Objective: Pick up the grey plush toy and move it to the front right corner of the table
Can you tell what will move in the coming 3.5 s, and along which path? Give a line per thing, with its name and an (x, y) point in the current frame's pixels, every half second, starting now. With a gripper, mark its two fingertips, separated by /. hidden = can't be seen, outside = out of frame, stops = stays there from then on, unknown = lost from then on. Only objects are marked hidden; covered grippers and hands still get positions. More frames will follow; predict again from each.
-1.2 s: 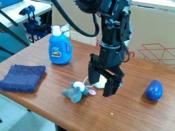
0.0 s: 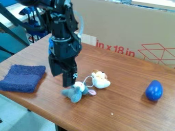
grey plush toy: (77, 92) (77, 92) (78, 93) (77, 92) (89, 92) (111, 101) (129, 114) (142, 124)
black robot gripper: (57, 75)/(68, 86) (64, 81)/(75, 92) (71, 89)/(81, 100) (71, 87)/(81, 98) (83, 87)/(93, 99) (105, 95)/(116, 108) (123, 108)/(134, 121) (137, 117)/(148, 130)

